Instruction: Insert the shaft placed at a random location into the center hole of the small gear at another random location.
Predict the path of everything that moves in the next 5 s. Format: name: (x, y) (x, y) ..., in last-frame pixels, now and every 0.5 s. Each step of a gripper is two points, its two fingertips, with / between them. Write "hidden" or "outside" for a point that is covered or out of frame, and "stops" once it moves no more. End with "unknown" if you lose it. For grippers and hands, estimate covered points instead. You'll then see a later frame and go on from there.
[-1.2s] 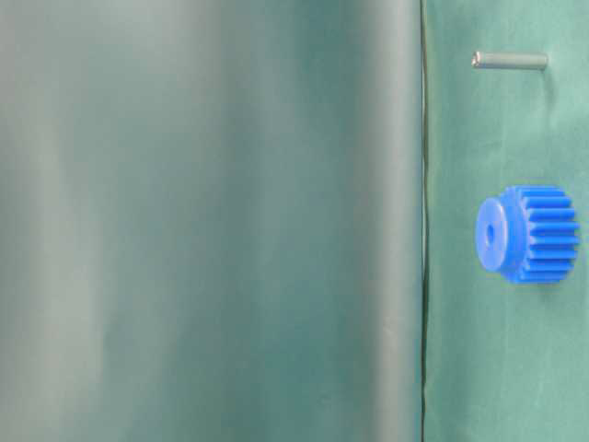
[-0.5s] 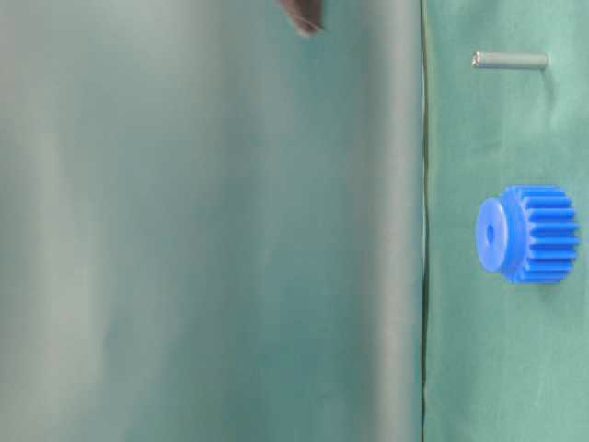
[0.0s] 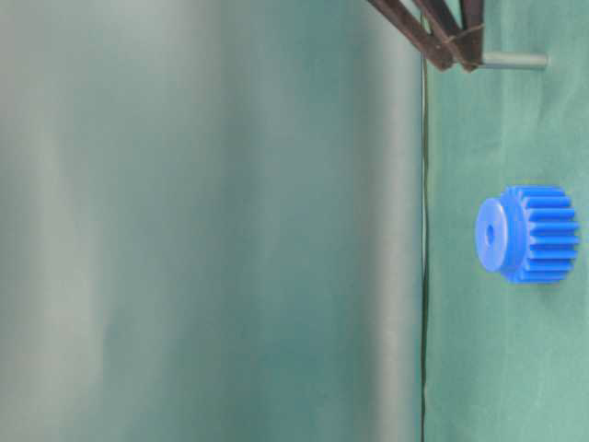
silver metal shaft: (510, 60) (510, 60) (509, 61) (472, 70) (416, 96) (419, 164) (436, 188) (453, 213) (470, 232) (487, 230) (504, 228)
black robot gripper: (471, 67)/(445, 66) (488, 71)/(462, 69) (486, 74)/(476, 73) (446, 84)/(439, 82) (389, 112)/(383, 109) (393, 181)/(386, 178) (409, 205)/(403, 202) (426, 228)/(420, 225) (443, 247)/(436, 243) (460, 246)/(454, 242) (478, 245)/(472, 242)

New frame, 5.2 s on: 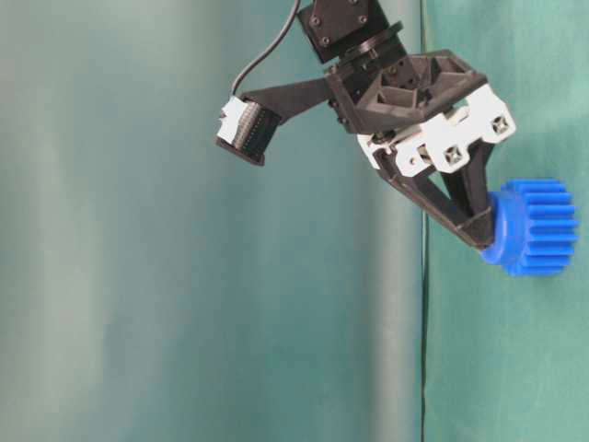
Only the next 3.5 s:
black robot gripper: (485, 245)/(479, 241) (407, 237)/(400, 235) (329, 230)/(322, 228) outside outside outside outside outside

